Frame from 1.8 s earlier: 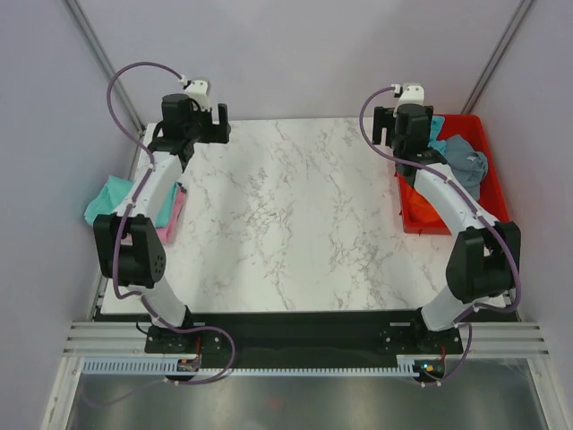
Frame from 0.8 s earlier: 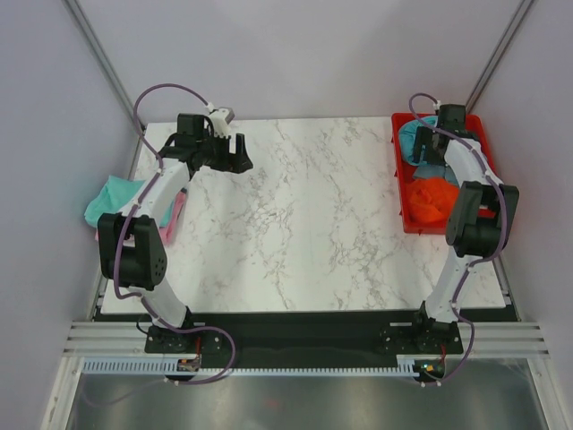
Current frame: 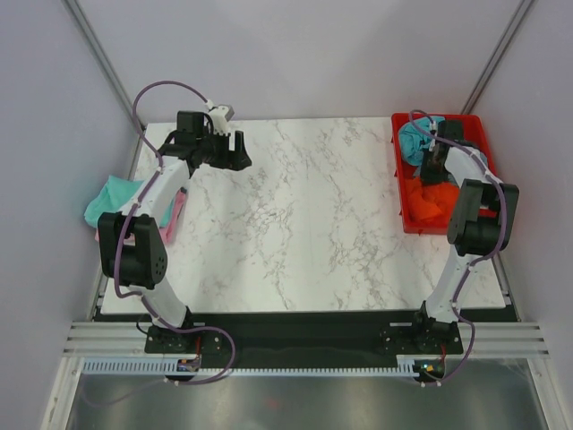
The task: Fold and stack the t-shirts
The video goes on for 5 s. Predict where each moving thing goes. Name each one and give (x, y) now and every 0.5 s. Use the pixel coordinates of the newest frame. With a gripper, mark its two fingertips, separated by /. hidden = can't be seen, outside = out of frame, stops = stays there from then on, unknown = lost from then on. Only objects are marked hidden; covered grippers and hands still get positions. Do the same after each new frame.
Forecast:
orange t-shirt: (434, 200) (438, 104) (320, 131) (266, 220) (260, 243) (260, 243) (260, 239) (263, 224) (286, 189) (318, 181) (329, 193)
robot's left gripper: (230, 159)/(251, 163) (211, 151)/(237, 155) (167, 150)/(200, 152) (194, 208)/(221, 209) (212, 230)/(234, 227) (201, 214)/(223, 209) (182, 215)/(204, 209) (182, 219)/(205, 212) (184, 217)/(206, 209) (186, 217)/(207, 209) (188, 223)/(210, 215)
robot's right gripper: (424, 184)/(424, 184) (451, 83)/(451, 83) (329, 89)/(329, 89) (327, 193)/(351, 178) (290, 206)/(308, 192) (246, 213)/(260, 195) (254, 225)/(268, 207) (269, 201)/(269, 201) (283, 119)/(283, 119) (338, 189)/(338, 189) (296, 172)/(316, 151)

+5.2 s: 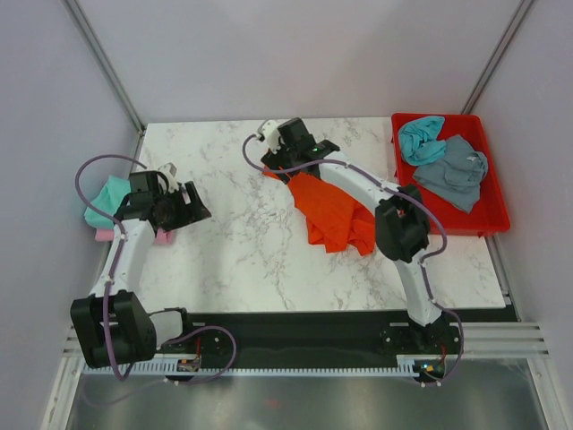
orange t-shirt: (331, 196) (331, 196) (331, 196) (331, 196) (331, 196) (331, 196) (331, 196) (331, 196) (331, 196) (304, 185) (264, 175)
robot's left gripper: (187, 222)/(209, 214) (182, 224)/(204, 216) (182, 225)/(204, 217) (181, 225)/(203, 217) (184, 228)/(206, 220) (181, 228)/(202, 219) (179, 229)/(201, 219) (178, 229)/(199, 219) (180, 231)/(201, 221) (183, 230)/(203, 221) (187, 229)/(206, 219)
robot's right gripper: (280, 175)/(293, 158) (272, 179)/(281, 166) (281, 177)/(281, 177) (283, 150)/(283, 150) (273, 155)/(290, 142) (278, 164)/(293, 154) (279, 176)/(294, 166) (287, 171)/(289, 169) (290, 169)/(290, 169) (267, 119)/(267, 119) (272, 45)/(272, 45)

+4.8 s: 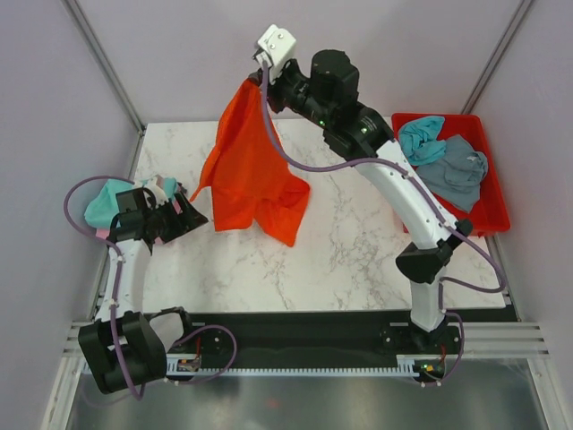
orange t-shirt: (252, 172) (288, 181) (301, 185) (303, 185) (303, 185) (303, 185) (303, 185) (303, 185) (303, 184) (306, 181) (309, 177)
robot's left gripper: (187, 229)/(206, 219) (189, 230)/(207, 219) (203, 198)/(221, 189) (216, 200)/(235, 194) (213, 203)/(234, 198) (211, 202)/(233, 197) (211, 204)/(232, 199) (209, 206)/(232, 201) (210, 208)/(232, 203) (202, 206)/(225, 204) (205, 205)/(229, 207)
robot's right gripper: (250, 75)/(250, 75) (356, 68)/(356, 68) (348, 174)/(348, 174) (317, 175)/(334, 157) (295, 213)/(302, 199) (301, 234)/(306, 219) (301, 230)/(306, 216) (297, 225)/(301, 212) (300, 206)/(300, 206) (308, 150)/(308, 150) (311, 116)/(311, 116)

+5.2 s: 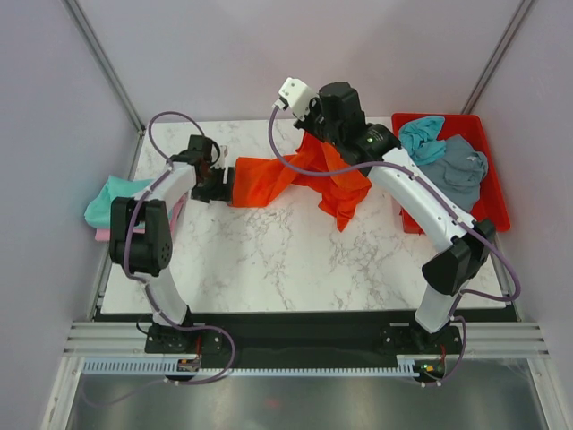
orange t-shirt: (309, 177) (309, 177) (309, 177) (290, 177) (343, 182) (308, 225) (306, 225) (306, 220) stops
robot's left gripper: (210, 201)/(232, 203) (223, 195)/(240, 196) (238, 203)/(238, 203) (213, 165)/(213, 165) (203, 169)/(203, 169) (235, 188)/(235, 188) (226, 167)/(246, 168) (229, 186)/(242, 183) (233, 188)/(243, 185) stops
robot's right gripper: (312, 115)/(312, 115) (314, 113)/(314, 113) (319, 108)/(319, 108) (364, 88)/(364, 88) (438, 72)/(438, 72) (347, 143)/(347, 143) (348, 124)/(348, 124) (346, 127)/(346, 127) stops

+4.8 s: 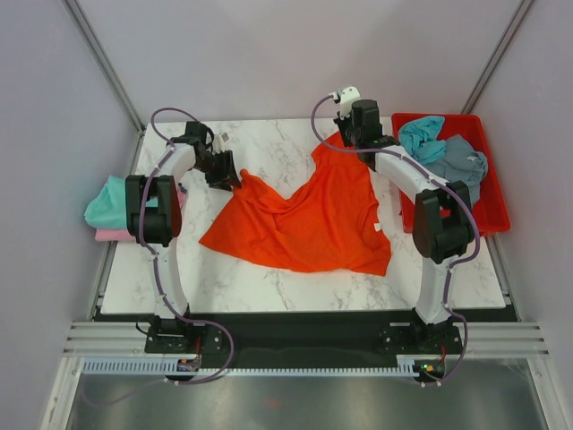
orange t-shirt: (306, 220) (306, 220) (307, 219) (312, 186) (320, 180) (331, 192) (326, 218) (305, 240) (298, 235) (298, 215) (298, 205)
robot's left gripper: (232, 189)/(241, 187) (236, 188)/(237, 188) (234, 183)/(234, 183) (219, 144)/(219, 144) (195, 140)/(195, 140) (155, 148)/(155, 148) (145, 133)/(145, 133) (193, 170)/(193, 170) (208, 169)/(208, 169) (210, 143)/(210, 143) (210, 139)/(210, 139)
robot's right gripper: (346, 130)/(346, 130) (346, 130)/(346, 130) (350, 127)/(350, 127) (383, 86)/(383, 86) (438, 90)/(438, 90) (492, 114)/(492, 114) (520, 91)/(520, 91) (393, 125)/(393, 125) (355, 140)/(355, 140) (352, 111)/(352, 111) (351, 115)/(351, 115)

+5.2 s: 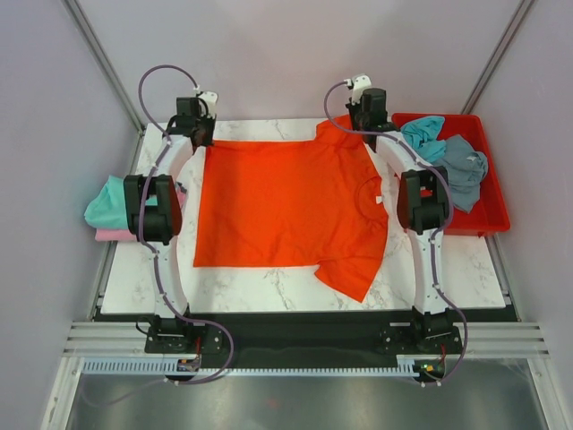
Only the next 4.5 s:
orange t-shirt: (296, 203) (297, 207) (297, 219) (297, 222) (296, 224) (296, 224) (299, 222) (301, 216) (300, 201) (299, 191)
robot's left gripper: (209, 137)/(209, 137) (206, 148)/(206, 148) (205, 170)/(205, 170) (200, 176)/(200, 176) (197, 189)/(208, 191) (194, 170)/(208, 172) (201, 176)/(214, 177) (211, 176)/(215, 176) (218, 154)/(218, 154) (208, 147)/(224, 149)
robot's right gripper: (354, 116)/(354, 116) (363, 125)/(363, 125) (366, 155)/(366, 155) (362, 174)/(362, 174) (357, 196)/(360, 195) (351, 173)/(366, 170) (361, 176)/(374, 174) (367, 171)/(369, 171) (366, 157)/(366, 157) (357, 150)/(373, 148)

